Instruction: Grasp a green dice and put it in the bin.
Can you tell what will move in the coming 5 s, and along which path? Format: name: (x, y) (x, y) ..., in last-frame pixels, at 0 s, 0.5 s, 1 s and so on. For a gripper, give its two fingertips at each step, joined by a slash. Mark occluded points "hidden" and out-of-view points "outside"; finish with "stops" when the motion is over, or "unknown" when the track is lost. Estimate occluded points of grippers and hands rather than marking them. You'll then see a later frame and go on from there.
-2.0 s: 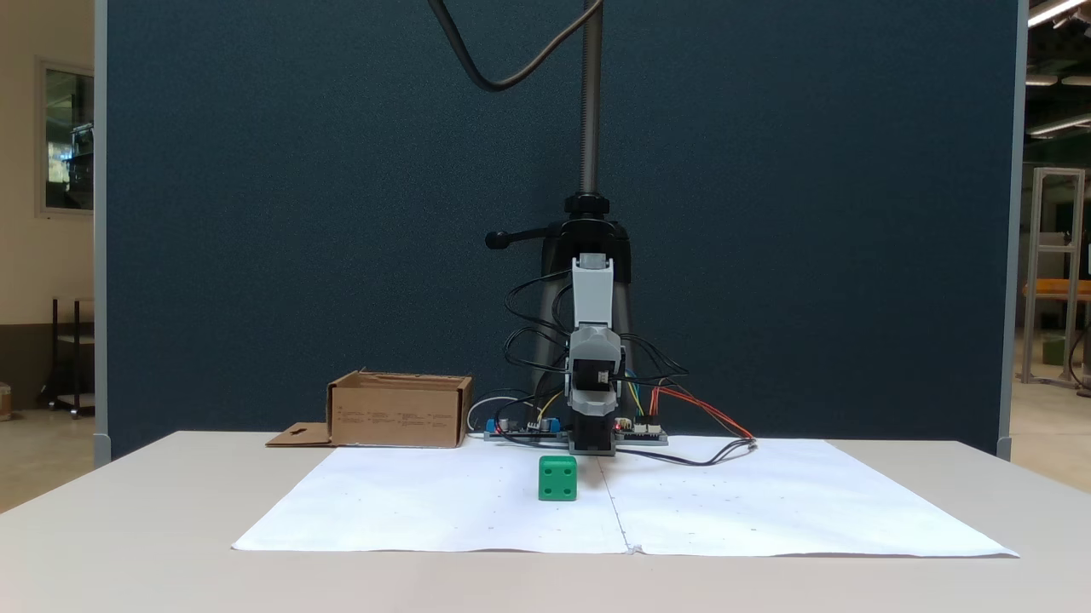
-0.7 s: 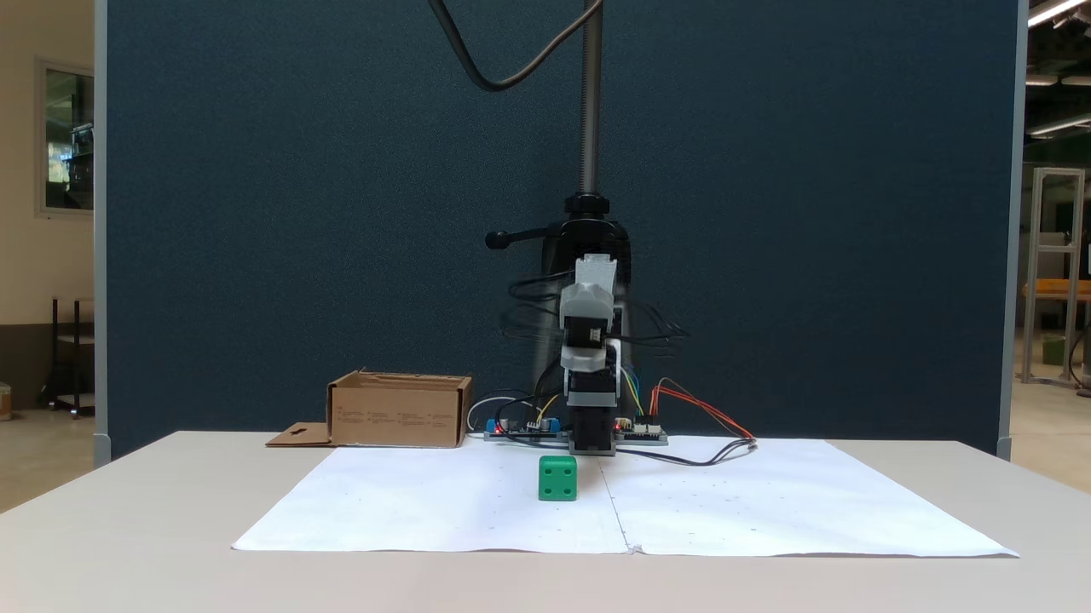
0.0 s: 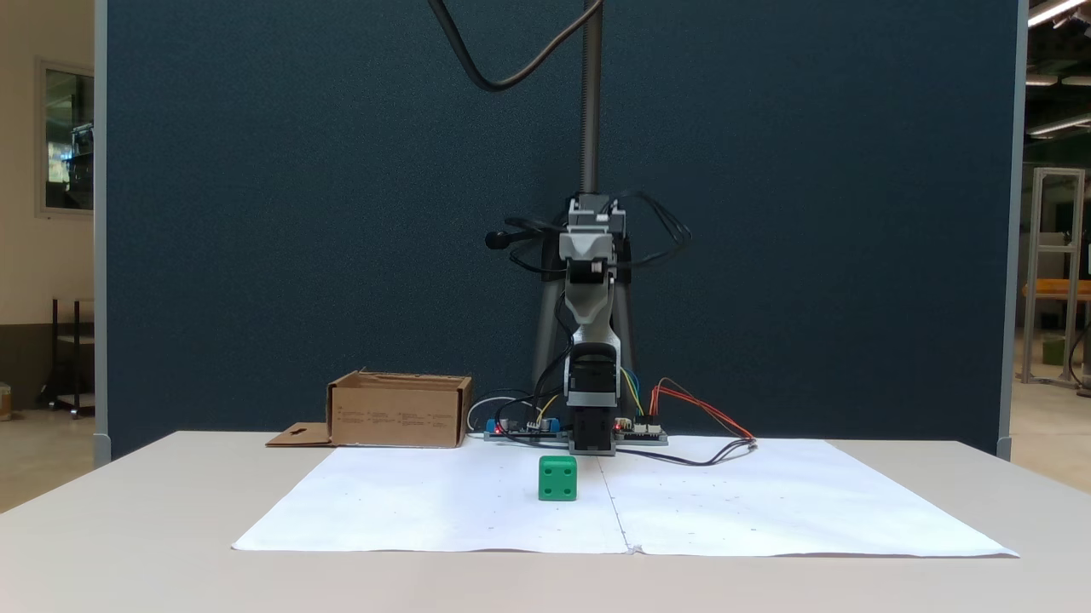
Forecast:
grey robot gripper: (586, 243)/(586, 254) (581, 344)/(581, 346) (572, 360)/(573, 361) (563, 376)/(565, 377) (555, 392)/(559, 394) (551, 409)/(556, 412) (551, 429)/(557, 434) (552, 460)/(561, 455) (551, 482)/(559, 475) (549, 494)/(557, 484) (548, 492)/(554, 480)

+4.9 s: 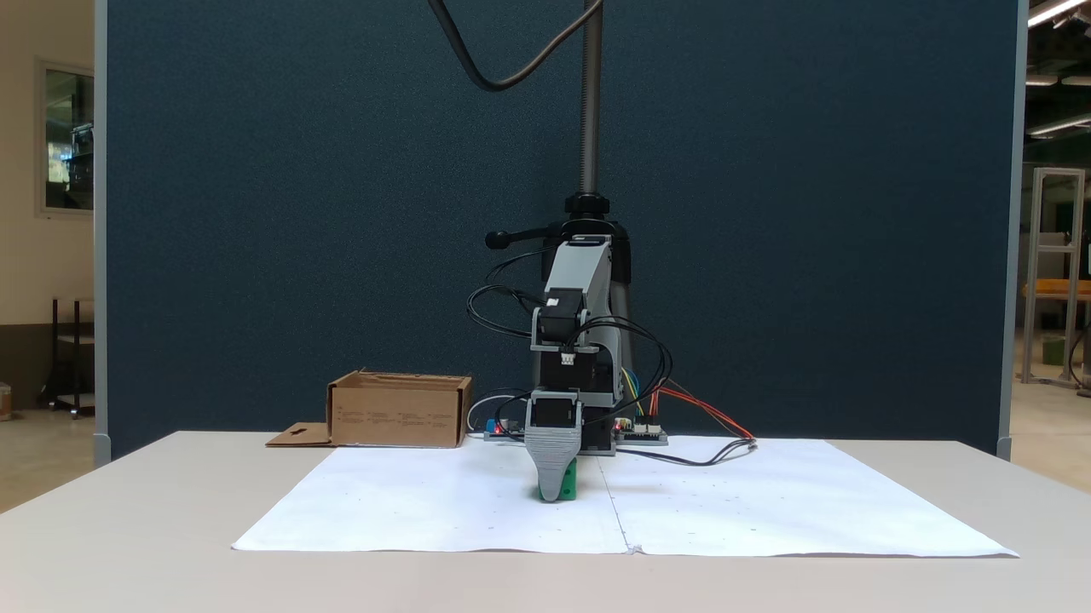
green dice: (557, 479) (549, 438) (484, 380) (445, 346) hidden hidden hidden hidden hidden hidden hidden
grey robot gripper: (551, 501)/(556, 487) (537, 460)/(545, 451) (459, 397)/(490, 394) (406, 360)/(452, 361) (389, 362)/(439, 365) (372, 364)/(426, 370) (366, 329)/(419, 350) (368, 269)/(416, 315) (519, 249)/(534, 308) (603, 309)/(602, 360) (603, 339)/(601, 398)

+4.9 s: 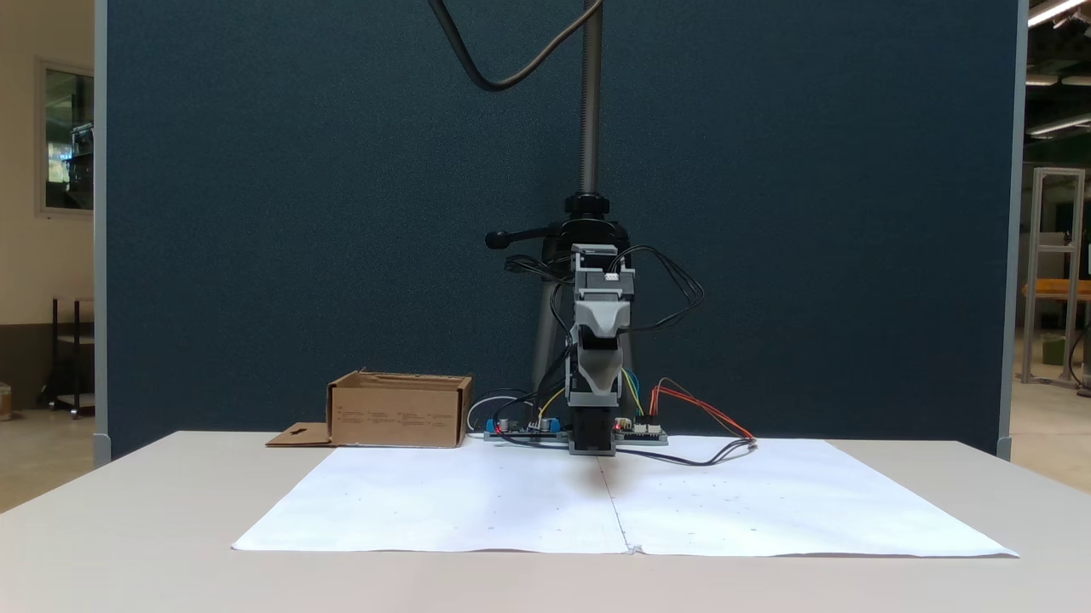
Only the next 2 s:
grey robot gripper: (603, 334)/(602, 392) (599, 359)/(598, 425) (594, 385)/(594, 458) (595, 346)/(595, 368) (595, 325)/(595, 333)

